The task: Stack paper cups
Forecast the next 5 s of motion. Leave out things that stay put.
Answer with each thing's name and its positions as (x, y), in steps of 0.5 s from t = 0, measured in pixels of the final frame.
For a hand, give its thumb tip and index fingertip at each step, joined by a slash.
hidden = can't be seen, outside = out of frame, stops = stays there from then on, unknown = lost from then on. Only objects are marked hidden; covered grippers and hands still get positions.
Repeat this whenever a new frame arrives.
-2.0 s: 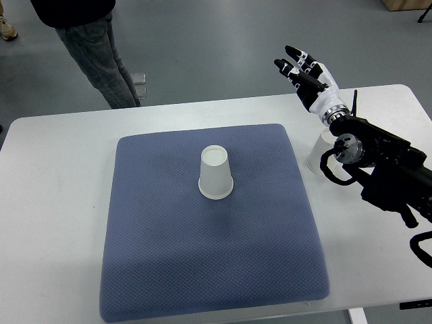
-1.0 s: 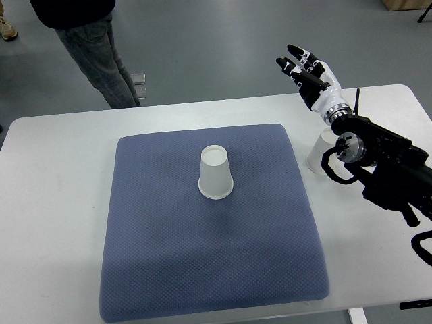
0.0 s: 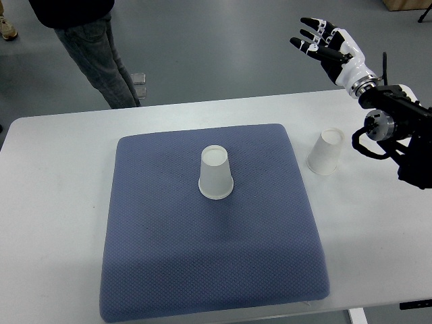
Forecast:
white paper cup: (325, 153) (325, 153) (325, 153) (325, 153) (325, 153) (325, 153) (326, 154) (326, 155) (312, 140) (299, 124) (270, 108)
black and white robot hand: (291, 40)/(301, 20) (320, 86)/(312, 59) (336, 136)/(312, 116) (332, 148)/(308, 133) (330, 155)/(307, 140) (330, 163)/(309, 148) (327, 163)/(310, 151) (323, 161)/(311, 152) (309, 144)/(296, 136) (295, 127)/(282, 119) (266, 110)/(251, 103)

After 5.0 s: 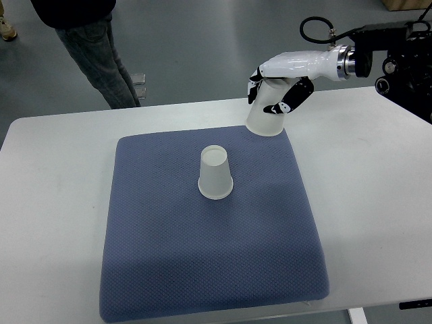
white paper cup: (269, 108) (233, 120) (217, 136) (217, 138) (215, 143) (213, 150) (212, 157) (214, 167) (215, 171) stops
black and white robot hand: (265, 109)/(250, 103) (230, 122)/(214, 117) (214, 139)/(198, 134) (214, 141)/(198, 135) (212, 146)/(196, 140) (210, 152)/(195, 145) (211, 157)/(193, 149) (221, 158)/(196, 144) (228, 127)/(204, 106) (233, 62)/(220, 28) (251, 7)/(255, 0)

